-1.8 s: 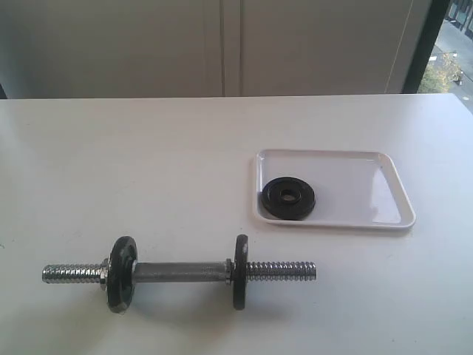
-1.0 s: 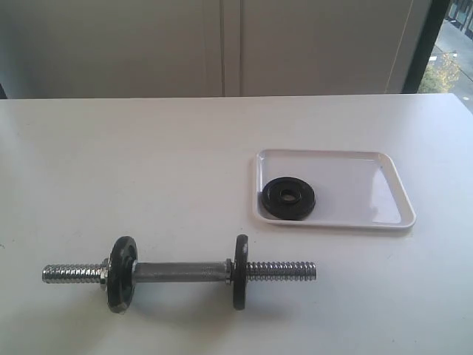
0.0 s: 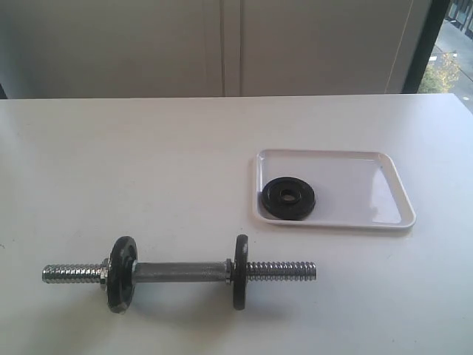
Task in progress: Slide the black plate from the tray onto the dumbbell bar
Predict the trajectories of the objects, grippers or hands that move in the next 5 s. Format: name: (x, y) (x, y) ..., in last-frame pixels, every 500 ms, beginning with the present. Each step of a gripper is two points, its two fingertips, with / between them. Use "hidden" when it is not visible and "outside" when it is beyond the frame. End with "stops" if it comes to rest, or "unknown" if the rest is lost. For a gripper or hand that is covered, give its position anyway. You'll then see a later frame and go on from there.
robot's left gripper: outside outside outside outside outside (32, 222)/(34, 224) (112, 214)/(113, 217) (191, 258)/(192, 261) (205, 236)/(203, 301) (201, 245)/(198, 311) (205, 250)/(207, 313)

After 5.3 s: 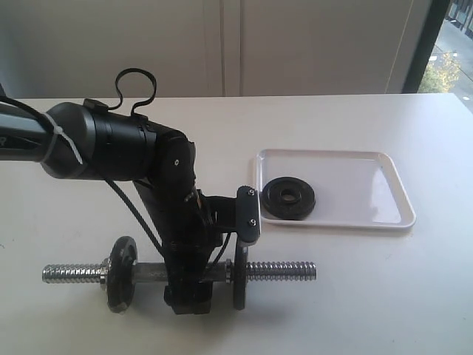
chrome dumbbell bar with plates: (180, 272) (180, 272) (180, 272) (179, 272) (178, 273) (175, 270) (175, 263) (168, 263) stops
robot's left gripper: (205, 252)/(207, 315) (205, 261)/(206, 305) (196, 266)/(196, 311) (199, 277)/(200, 301) (198, 277)/(200, 300) (194, 269)/(198, 292) (195, 262)/(199, 286) (186, 261)/(191, 283) (188, 261)/(194, 283) stops
robot's right gripper: outside outside outside outside outside outside outside outside outside outside (319, 142)/(319, 142)

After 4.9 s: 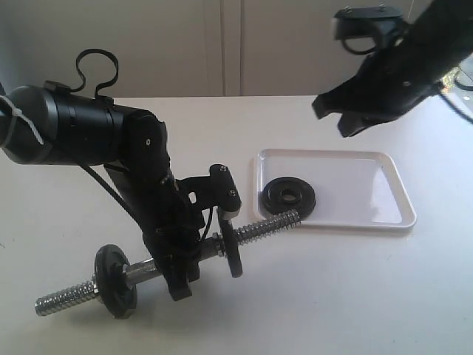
black weight plate: (288, 197) (288, 197) (288, 197) (288, 197) (288, 197) (288, 197) (290, 197) (301, 180) (324, 141) (333, 159) (342, 180)
robot's right gripper: (340, 131)/(340, 131) (284, 176)/(311, 161) (269, 182)/(314, 156) (267, 197)/(311, 171) (264, 207)/(307, 182) (266, 211)/(309, 186) (269, 214)/(308, 191) (273, 204)/(314, 182) (292, 149)/(340, 136) (321, 138)/(354, 155) (322, 176)/(350, 204)

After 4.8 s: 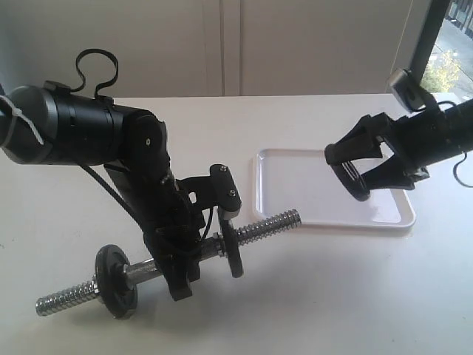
black weight plate: (348, 175) (332, 187) (315, 199) (304, 206) (299, 206) (306, 203) (313, 202) (306, 205) (287, 213) (261, 225) (248, 230)
chrome dumbbell bar with plates: (171, 263) (171, 263) (171, 263) (171, 263) (171, 263) (174, 260) (178, 258) stops
robot's left gripper: (190, 259)/(197, 281) (191, 259)/(197, 280) (191, 259)/(197, 280) (191, 259)/(197, 280) (190, 260)/(197, 281) (190, 260)/(197, 281) (198, 252)/(207, 272) stops
robot's right gripper: (327, 158)/(356, 181) (319, 171)/(347, 200) (303, 174)/(324, 214) (282, 182)/(305, 219) (278, 183)/(303, 219) (289, 170)/(310, 209) (295, 178)/(316, 219) (286, 178)/(306, 220) (266, 187)/(289, 227) (231, 203)/(259, 239) (218, 209)/(249, 242)

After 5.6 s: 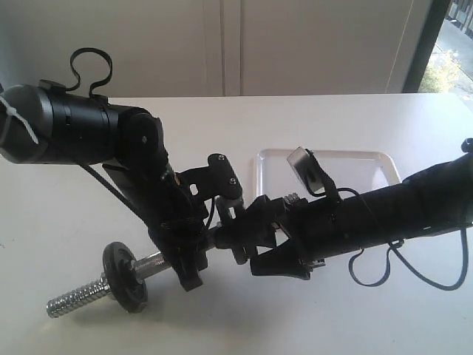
black weight plate: (243, 229) (244, 236) (243, 242) (242, 247) (241, 252) stops
chrome dumbbell bar with plates: (177, 255) (177, 259) (175, 263) (172, 268) (170, 272) stops
robot's left gripper: (199, 250)/(207, 270) (199, 251)/(208, 271) (199, 252)/(208, 271) (196, 258)/(204, 278) (192, 268)/(201, 288) (192, 269)/(201, 289) (195, 260)/(207, 286) (199, 242)/(218, 281) (195, 232)/(210, 265) (167, 205)/(169, 207) (55, 184)/(58, 186)
robot's right gripper: (211, 241)/(245, 268) (206, 257)/(238, 283) (217, 263)/(244, 287) (269, 225)/(269, 225) (282, 197)/(282, 197) (282, 197)/(282, 197) (282, 197)/(282, 197) (282, 197)/(282, 197) (282, 197)/(282, 197) (282, 197)/(282, 197) (296, 168)/(296, 168)

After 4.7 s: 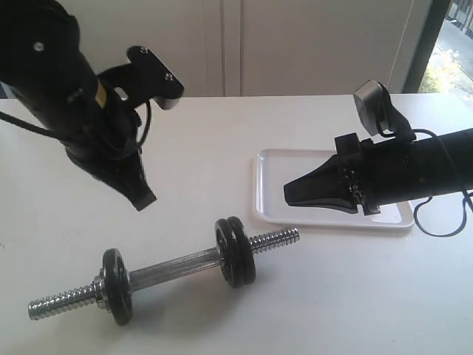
robot's left gripper: (131, 173)/(133, 175) (30, 194)/(33, 196) (31, 191)/(35, 193) (1, 174)/(5, 175) outside outside outside outside outside outside outside
robot's right gripper: (282, 197)/(282, 197) (390, 120)/(390, 120) (452, 98)/(452, 98) (453, 97)/(453, 97) (454, 97)/(454, 97) (454, 97)/(454, 97) (456, 95)/(456, 95) (457, 95)/(457, 95) (457, 95)/(457, 95) (457, 95)/(457, 95) (449, 93)/(449, 93)

